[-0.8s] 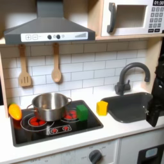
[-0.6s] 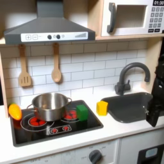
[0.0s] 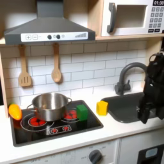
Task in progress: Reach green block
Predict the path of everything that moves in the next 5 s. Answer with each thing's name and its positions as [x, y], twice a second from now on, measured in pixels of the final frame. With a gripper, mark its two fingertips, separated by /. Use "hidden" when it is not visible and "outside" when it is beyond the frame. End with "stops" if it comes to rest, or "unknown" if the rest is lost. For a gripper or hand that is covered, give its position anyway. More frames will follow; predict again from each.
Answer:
gripper: [143, 120]/[157, 116] [131, 119]/[146, 115] [121, 115]/[135, 112] [112, 110]/[125, 107] [103, 107]/[116, 103] [94, 105]/[106, 102] [85, 104]/[97, 101] [77, 105]/[89, 103] [74, 107]/[87, 104] [74, 109]/[86, 106] [75, 110]/[87, 107]

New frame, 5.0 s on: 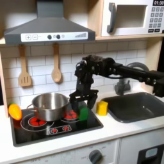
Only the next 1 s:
gripper: [75, 110]/[87, 107] [76, 112]/[88, 109] [75, 116]/[87, 113]

